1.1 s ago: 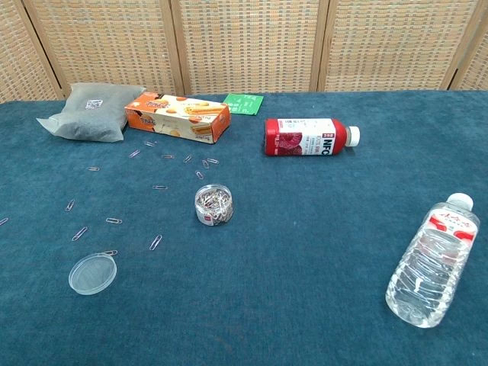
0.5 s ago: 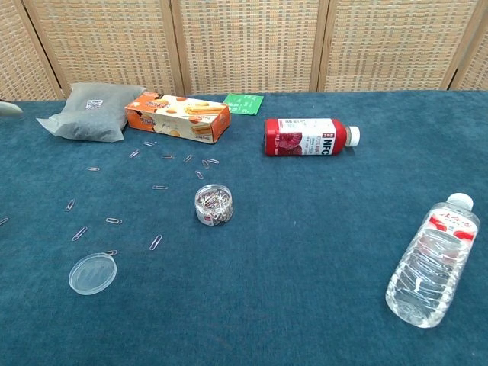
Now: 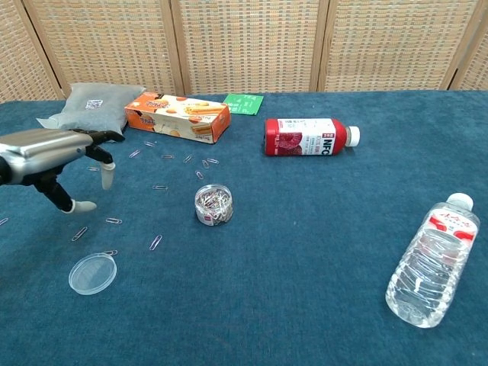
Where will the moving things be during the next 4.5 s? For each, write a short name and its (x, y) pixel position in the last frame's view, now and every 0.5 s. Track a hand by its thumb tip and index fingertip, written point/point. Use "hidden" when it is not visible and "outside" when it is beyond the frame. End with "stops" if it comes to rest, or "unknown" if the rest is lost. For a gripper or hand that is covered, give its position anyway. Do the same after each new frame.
small paper clip: (114, 220) (114, 220) (114, 220) (110, 224) (115, 208) (161, 164) (207, 185) (209, 194) (212, 201) (212, 201)
five-fingered robot hand: (95, 206)/(107, 188) (105, 219)/(115, 208) (108, 225)/(116, 215) (110, 227)/(110, 222) (116, 211)/(114, 207) (162, 167)/(161, 163) (207, 187)/(207, 184) (198, 185)/(212, 152) (185, 175)/(221, 100) outside

